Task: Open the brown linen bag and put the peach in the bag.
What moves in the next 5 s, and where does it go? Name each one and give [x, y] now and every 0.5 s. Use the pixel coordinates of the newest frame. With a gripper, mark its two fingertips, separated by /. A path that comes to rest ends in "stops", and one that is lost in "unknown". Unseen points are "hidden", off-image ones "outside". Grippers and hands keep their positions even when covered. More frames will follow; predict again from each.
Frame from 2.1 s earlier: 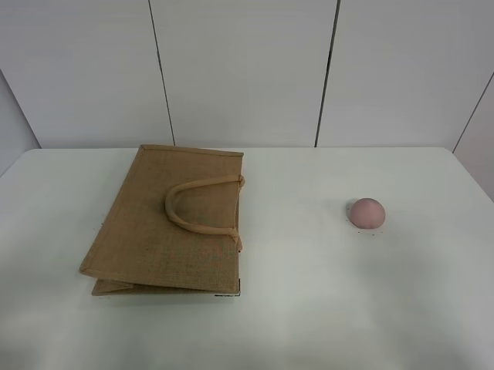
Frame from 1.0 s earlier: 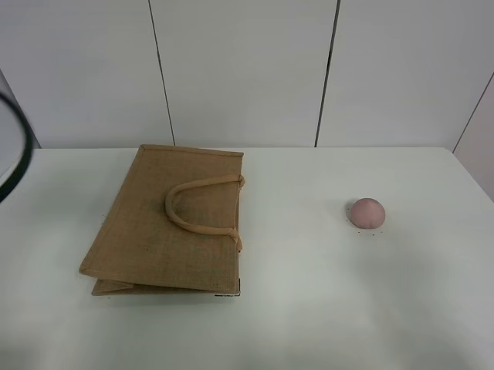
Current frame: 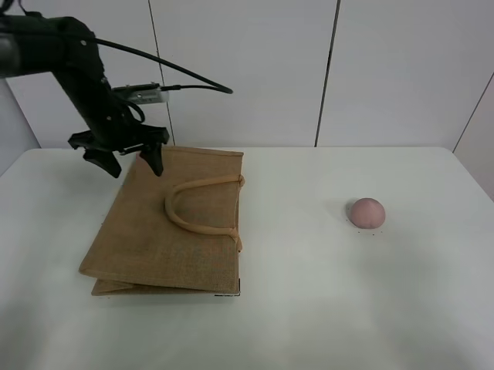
brown linen bag: [171, 220] [171, 220] [172, 221] [172, 223] [172, 223] [172, 220] [170, 210] [169, 197] stops
left gripper: [117, 177]/[159, 176] [138, 188]/[178, 188] [152, 199]/[189, 200] [154, 210]/[189, 211] [156, 201]/[183, 203] [157, 164]/[171, 167] [143, 112]/[153, 114] [121, 52]/[134, 55] stops
right gripper: outside outside outside outside outside outside outside outside outside [423, 216]/[479, 216] [371, 197]/[419, 193]

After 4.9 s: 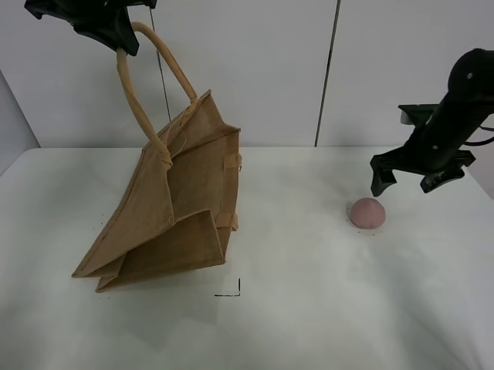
pink peach: [367, 214] [367, 214] [367, 214] [367, 214] [368, 208] [359, 135] [310, 134] [257, 146] [204, 158] [193, 173] [192, 195]
right gripper: [375, 196]/[425, 192] [356, 201]/[402, 196] [347, 213]/[391, 208] [343, 222]/[386, 218] [356, 211]/[368, 214] [349, 134]/[353, 142] [299, 134]/[303, 143] [244, 146]/[248, 156] [189, 158]/[193, 169] [175, 175]/[182, 185] [194, 192]/[210, 186]

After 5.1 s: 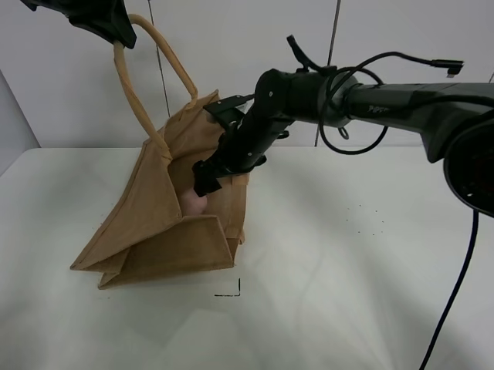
brown linen bag: [174, 198] [174, 198] [174, 198] [174, 198] [174, 198] [174, 198] [175, 198] [176, 200] [180, 214] [180, 220] [180, 220]
left gripper: [118, 45]/[131, 49] [118, 45]/[131, 49] [118, 45]/[131, 49] [118, 45]/[131, 49] [118, 45]/[131, 49] [118, 45]/[131, 49] [120, 46]/[133, 50] [127, 51]/[141, 55] [155, 107]/[166, 110] [174, 159]/[191, 161] [162, 165]/[195, 166]
right gripper: [200, 196]/[218, 185] [255, 193]/[296, 175] [309, 193]/[355, 182] [363, 194]/[413, 189] [413, 238]/[473, 234] outside outside outside outside outside outside

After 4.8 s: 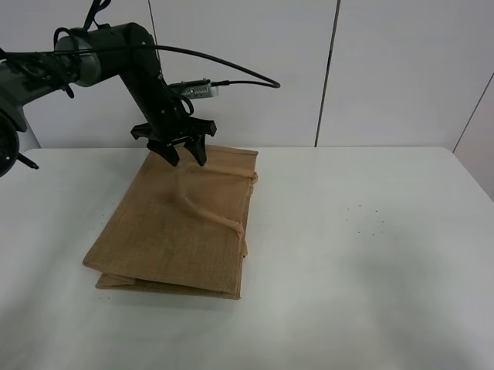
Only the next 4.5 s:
left gripper: [174, 166]/[203, 166] [143, 164]/[181, 167] [90, 161]/[129, 160] [66, 153]/[110, 150] outside outside outside outside outside outside

